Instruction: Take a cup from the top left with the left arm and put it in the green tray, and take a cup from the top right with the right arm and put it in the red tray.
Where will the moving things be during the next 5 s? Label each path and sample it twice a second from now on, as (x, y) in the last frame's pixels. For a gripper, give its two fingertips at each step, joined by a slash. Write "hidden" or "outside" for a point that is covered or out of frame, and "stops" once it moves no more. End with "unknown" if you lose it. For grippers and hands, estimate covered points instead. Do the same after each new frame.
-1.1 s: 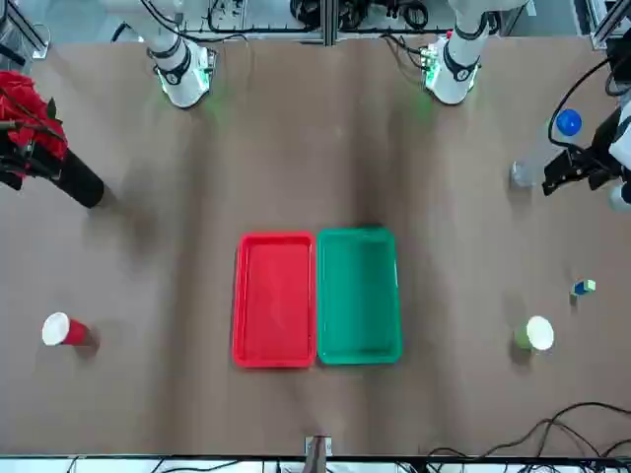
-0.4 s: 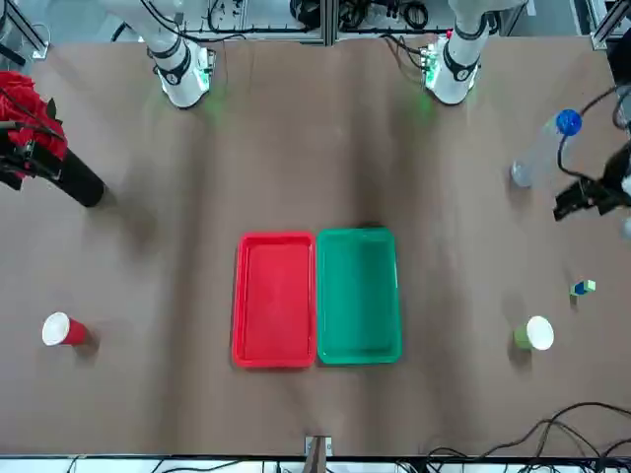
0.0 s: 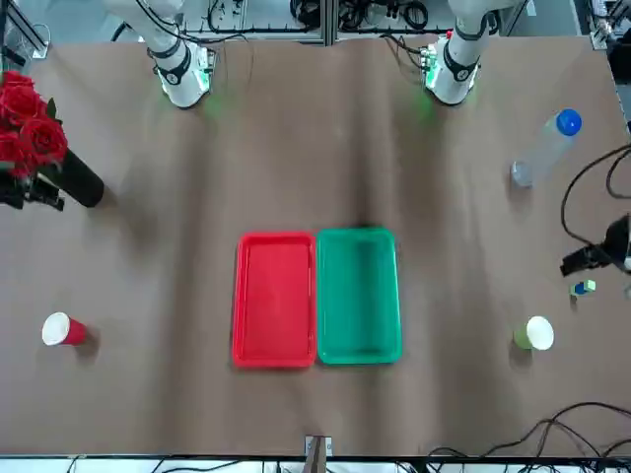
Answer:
red paper cup: (64, 330) (64, 330) (64, 330) (64, 330) (64, 330) (64, 332) (75, 331) (86, 329) (120, 314) (191, 294) (251, 279)
left gripper: (61, 206)/(21, 206) (67, 264)/(32, 266) (65, 305)/(34, 333) (65, 317)/(45, 341) (69, 320)/(55, 345) (69, 322)/(55, 346) (78, 321)/(61, 346) (87, 320)/(66, 346) (118, 309)/(91, 327) (191, 293)/(166, 308) (255, 282)/(233, 294)
right gripper: (565, 271)/(611, 266) (545, 299)/(588, 305) (529, 314)/(566, 338) (524, 324)/(555, 347) (525, 324)/(547, 346) (530, 329)/(554, 350) (473, 306)/(498, 325) (416, 283)/(441, 300) (364, 278)/(386, 293) (360, 287)/(383, 299) (356, 286)/(381, 297)

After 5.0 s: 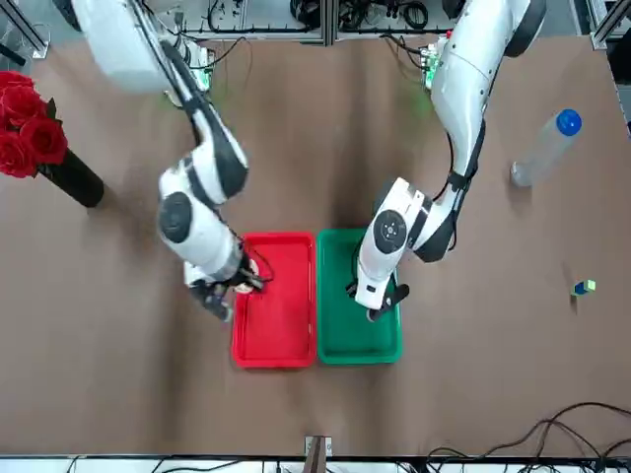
red paper cup: (251, 279) (261, 286) (265, 287) (269, 287) stops
left gripper: (255, 282)/(233, 294) (270, 287)/(246, 300) (274, 287)/(250, 300) (279, 287)/(253, 299) (270, 295)/(235, 307) (191, 324)/(147, 335) (103, 316)/(56, 318) (56, 278)/(15, 272) (43, 233)/(4, 224) (38, 210)/(1, 202) (35, 192)/(0, 185)
right gripper: (356, 286)/(381, 297) (358, 302)/(391, 310) (417, 287)/(460, 292) (486, 254)/(534, 256) (528, 203)/(574, 197) (525, 182)/(571, 176) (518, 177)/(564, 174) (522, 186)/(568, 182) stops

